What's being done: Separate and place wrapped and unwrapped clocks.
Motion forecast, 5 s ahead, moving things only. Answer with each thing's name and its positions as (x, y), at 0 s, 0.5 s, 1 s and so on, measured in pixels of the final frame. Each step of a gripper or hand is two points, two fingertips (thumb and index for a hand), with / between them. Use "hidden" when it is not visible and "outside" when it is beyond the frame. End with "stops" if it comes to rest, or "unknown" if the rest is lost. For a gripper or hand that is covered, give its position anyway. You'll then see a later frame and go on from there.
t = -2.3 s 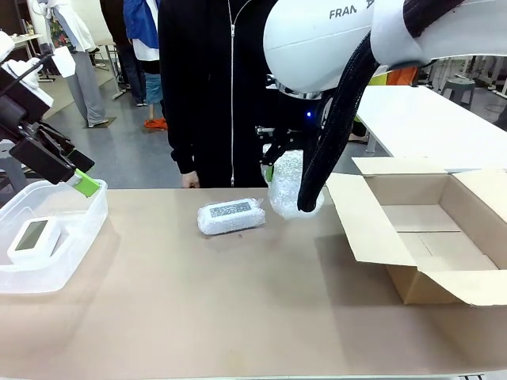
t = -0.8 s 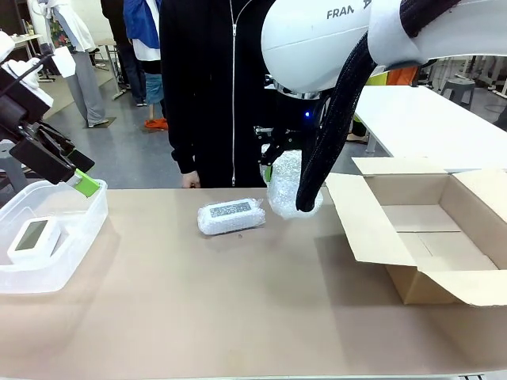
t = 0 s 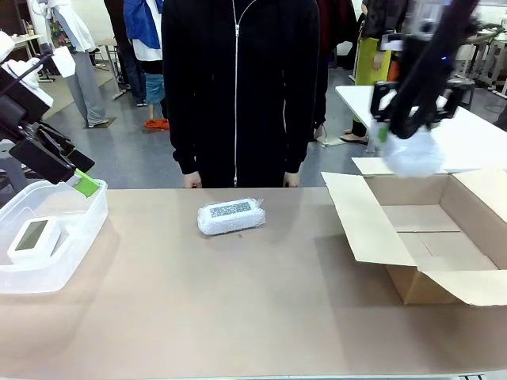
bubble-wrapped white clock: (407, 148) (440, 168) (426, 203) (417, 220) (413, 232) stops
robot's right gripper: (422, 141)/(383, 140) (454, 166)/(419, 163) (438, 199)/(407, 197) (432, 215)/(399, 213) (434, 213)/(396, 212) (463, 180)/(421, 179) (475, 162)/(426, 158) (477, 161)/(429, 158) (477, 161)/(429, 158) (477, 161)/(429, 158) (473, 160)/(426, 157)

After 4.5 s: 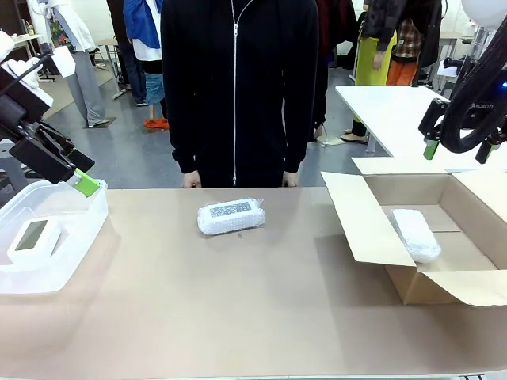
hand on the left: (199, 190)/(194, 195) (199, 190)/(194, 195) (199, 190)/(195, 195) (200, 190)/(195, 195) (200, 190)/(195, 195) (199, 190)/(194, 194) (196, 189)/(190, 194) (190, 188)/(185, 193) (185, 189)/(180, 193) (188, 189)/(183, 193) (196, 188)/(190, 192)
hand on the right: (283, 189)/(288, 194) (283, 189)/(288, 194) (283, 189)/(288, 194) (284, 189)/(288, 194) (284, 189)/(288, 194) (273, 181)/(278, 190) (245, 160)/(253, 179) (226, 148)/(237, 174) (223, 151)/(234, 176) stops
robot's right gripper: (477, 161)/(429, 158) (473, 160)/(426, 157) (392, 145)/(360, 158) (341, 158)/(323, 176) (338, 163)/(325, 179) (341, 160)/(327, 176) (341, 160)/(327, 176) (341, 160)/(327, 176) (341, 160)/(327, 176) (341, 159)/(327, 176) (299, 140)/(298, 160)

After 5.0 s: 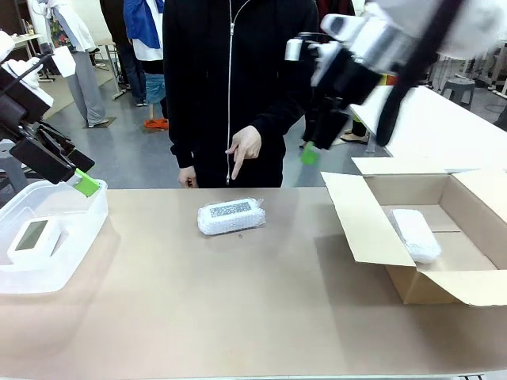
bubble-wrapped white clock: (231, 217) (231, 217) (231, 217) (231, 217) (231, 217) (231, 217) (231, 217) (231, 217) (231, 217) (231, 217) (226, 191)
hand on the right: (226, 152)/(233, 179) (228, 151)/(235, 178) (229, 151)/(237, 179) (233, 150)/(240, 174) (237, 149)/(243, 169) outside outside outside outside outside outside
robot's right gripper: (299, 140)/(298, 160) (235, 130)/(242, 155) (233, 134)/(242, 159) (225, 153)/(234, 177) (223, 182)/(233, 203) (226, 193)/(236, 213) (228, 194)/(238, 213) (230, 198)/(239, 216) (229, 205)/(238, 223) (231, 209)/(237, 222) (228, 202)/(234, 216)

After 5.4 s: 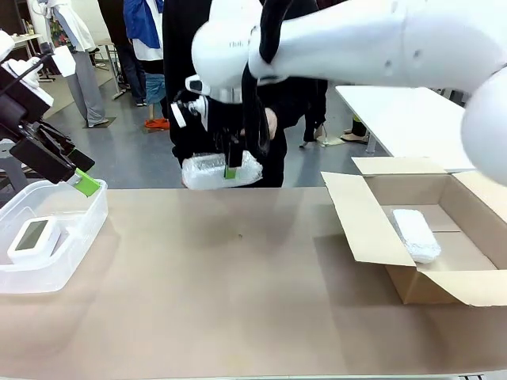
bubble-wrapped white clock: (222, 170) (215, 153) (216, 153) (216, 153) (218, 150) (260, 140) (360, 129) (392, 150) (424, 170) (449, 185) (457, 202)
hand on the right: (255, 135)/(262, 149) (282, 166)/(289, 170) (282, 186)/(286, 191) stops
robot's right gripper: (223, 164)/(230, 179) (216, 144)/(224, 160) (217, 144)/(224, 161) (217, 144)/(224, 161) (217, 144)/(224, 161) (250, 120)/(248, 136) (370, 128)/(351, 134) (438, 171)/(412, 173) (435, 170)/(408, 173) (464, 186)/(436, 186) (470, 204)/(442, 205)

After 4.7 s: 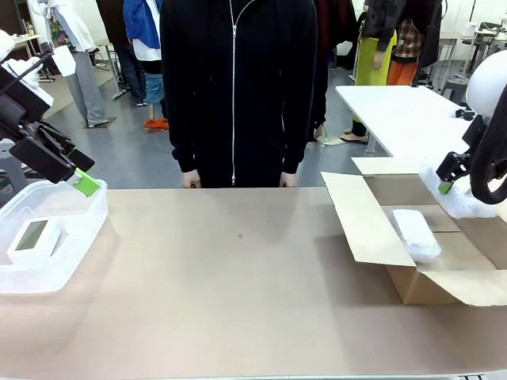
bubble-wrapped white clock: (457, 192) (457, 209) (454, 230) stops
robot's right gripper: (470, 192)/(442, 192) (469, 210)/(442, 212) (476, 209)/(442, 210) (488, 194)/(451, 195) outside/(473, 157) outside/(468, 148) outside/(469, 148) outside/(469, 148) outside/(469, 148) (505, 144)/(467, 147) (416, 117)/(391, 132)

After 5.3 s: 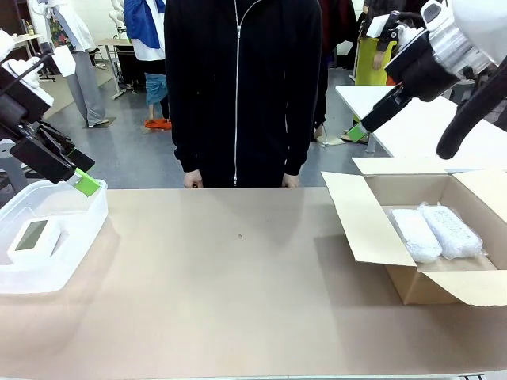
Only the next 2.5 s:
robot's right gripper: (370, 121)/(352, 136) (356, 152)/(349, 170) (351, 162)/(344, 185) stops

